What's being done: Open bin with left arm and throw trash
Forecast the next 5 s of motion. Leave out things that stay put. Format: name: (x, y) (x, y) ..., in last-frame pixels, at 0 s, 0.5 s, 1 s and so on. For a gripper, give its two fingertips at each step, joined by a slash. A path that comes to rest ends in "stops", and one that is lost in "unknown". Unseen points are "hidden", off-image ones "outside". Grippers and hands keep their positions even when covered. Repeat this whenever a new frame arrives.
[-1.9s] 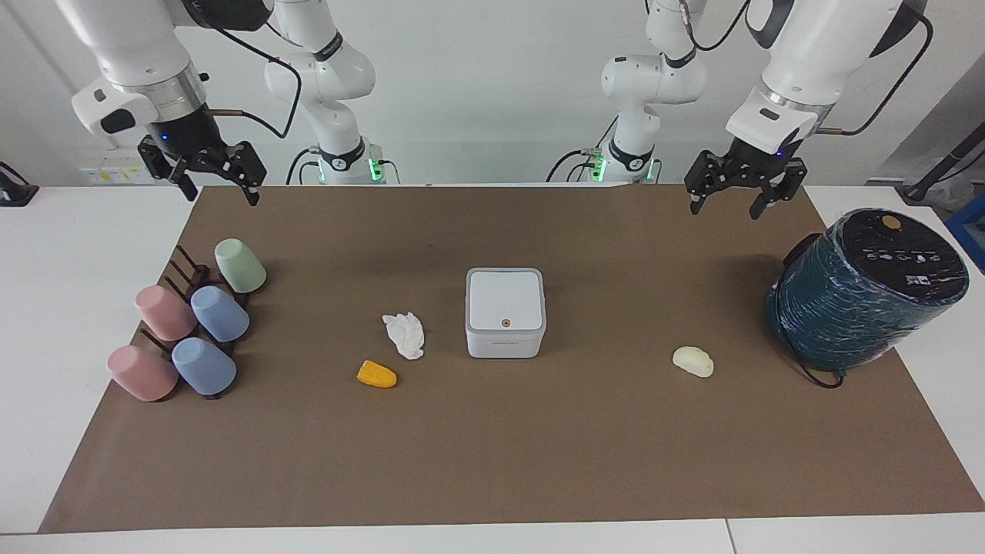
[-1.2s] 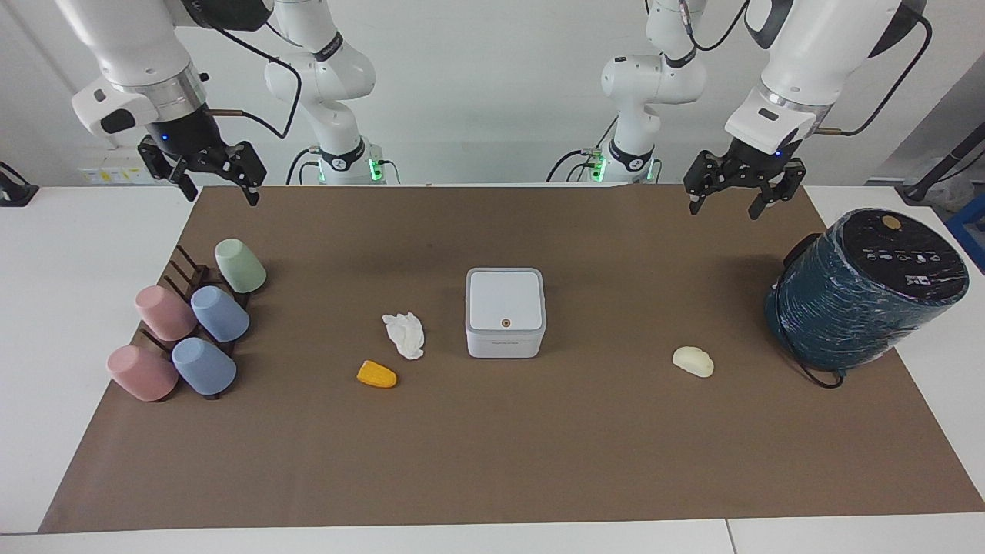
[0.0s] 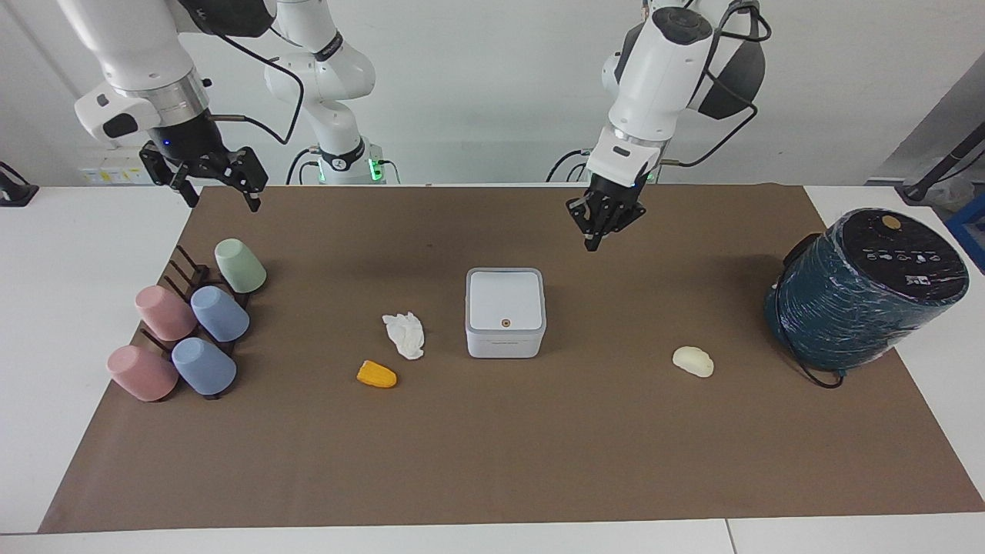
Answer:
robot's left gripper: (593, 247)/(594, 247) (543, 279)/(543, 279) (528, 288)/(530, 288) (525, 295)/(527, 295) (515, 306)/(517, 306) (514, 306)/(516, 306) (513, 306)/(517, 306) (513, 307)/(516, 306) (514, 308)/(517, 307) (512, 303)/(515, 303) (547, 266)/(550, 265)

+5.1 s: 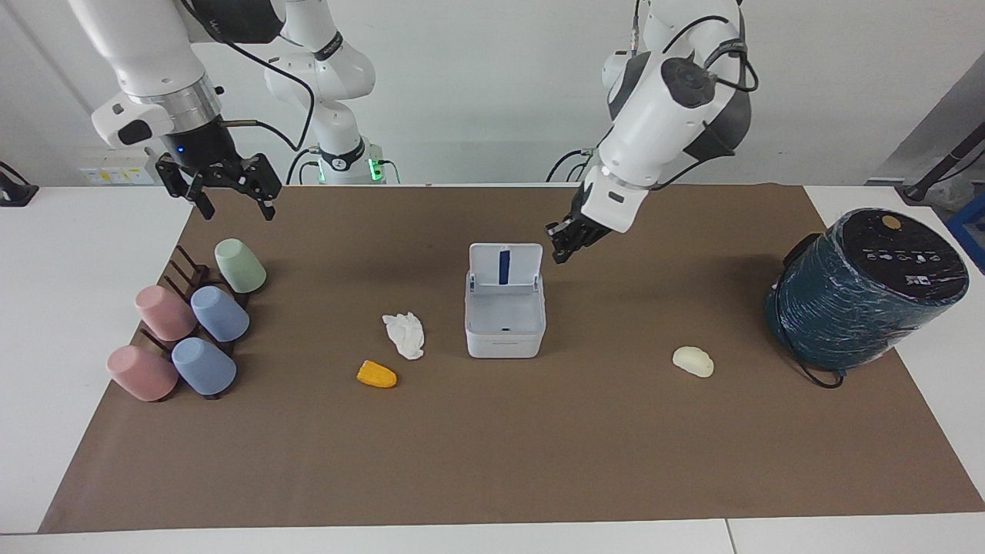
crumpled white tissue: (405, 334) (405, 334) (405, 334) (404, 336) (401, 337) (408, 323) (460, 306) (497, 297) (504, 309) stops
cream crumpled wad: (693, 362) (693, 362) (693, 362) (693, 362) (695, 363) (696, 364) (694, 365) (678, 365) (634, 354) (553, 328) (520, 312)
robot's left gripper: (558, 261)/(561, 260) (642, 265)/(654, 262) (683, 303)/(729, 297) (688, 334)/(732, 328) (689, 372)/(727, 363) (677, 370)/(709, 361) (684, 369)/(691, 368) (679, 370)/(685, 369) (643, 361)/(650, 359) (538, 329)/(544, 328) (506, 314)/(516, 312)
robot's right gripper: (213, 216)/(269, 217) (286, 257)/(341, 252) (354, 322)/(401, 316) (377, 327)/(414, 322) (399, 333)/(404, 332) (409, 309)/(410, 309) (474, 287)/(475, 287) (501, 281)/(504, 281) (484, 284)/(519, 282) (440, 288)/(490, 284) (326, 314)/(378, 299)

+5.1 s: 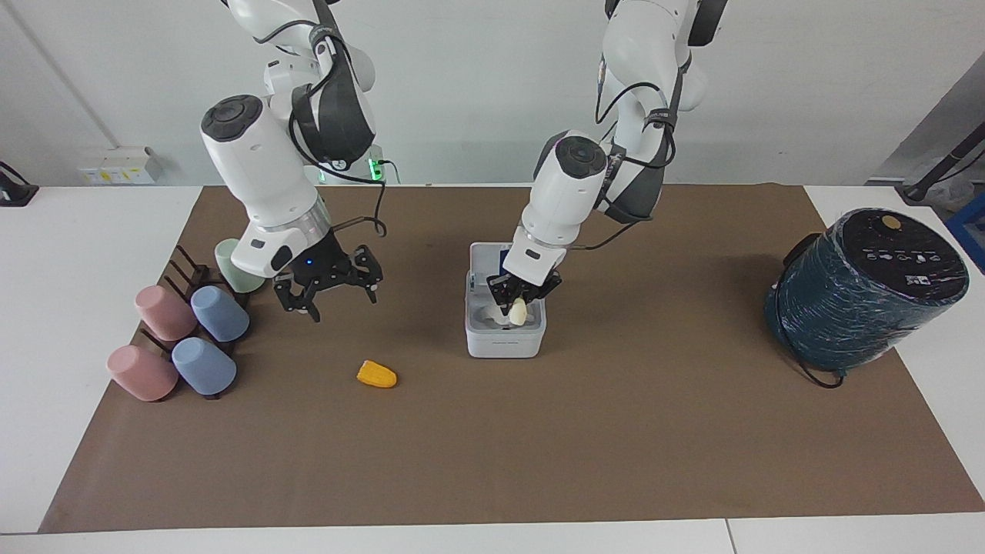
orange-yellow piece: (377, 374) (377, 374) (377, 374) (377, 374) (377, 374) (380, 373) (383, 355) (451, 317) (498, 298) (497, 303) (483, 314)
robot's left gripper: (505, 314)/(518, 312) (496, 304)/(535, 297) (571, 278)/(614, 271) (698, 231)/(750, 233) (698, 213)/(752, 214) (690, 223)/(745, 225) (703, 213)/(758, 213) (727, 213)/(781, 211) (725, 213)/(779, 211) (726, 212)/(780, 211) (714, 211)/(768, 211)
robot's right gripper: (321, 317)/(373, 300) (330, 375)/(369, 343) (365, 396)/(396, 365) (362, 387)/(393, 355) (360, 387)/(389, 357) (371, 385)/(385, 371) (373, 368)/(391, 358) (438, 325)/(458, 318) (490, 305)/(508, 299) (491, 307)/(511, 300) (477, 311)/(521, 296)

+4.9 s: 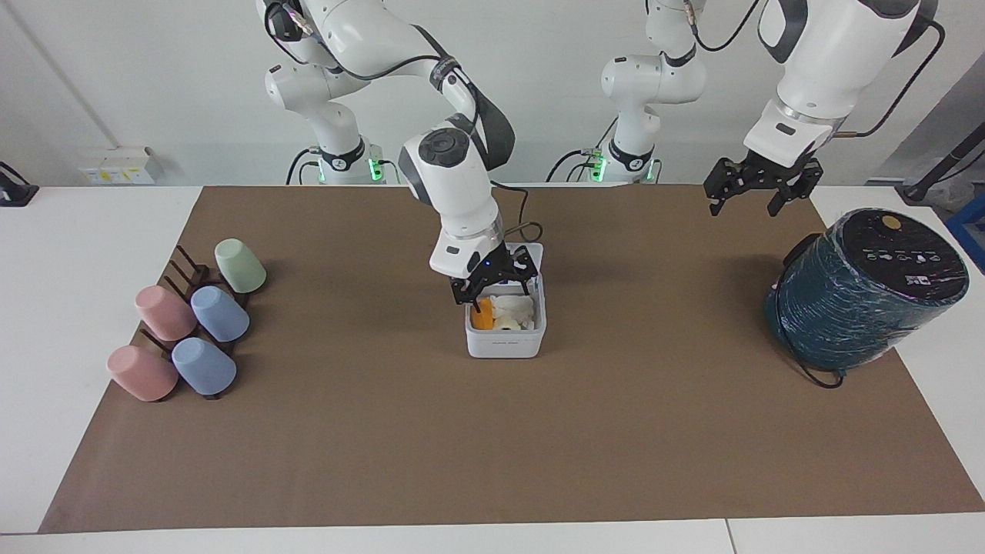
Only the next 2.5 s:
robot's right gripper: (480, 310)/(524, 294) (387, 334)/(439, 324) (274, 313)/(332, 313) (206, 249)/(266, 254) (172, 191)/(232, 194) (188, 188)/(246, 191)

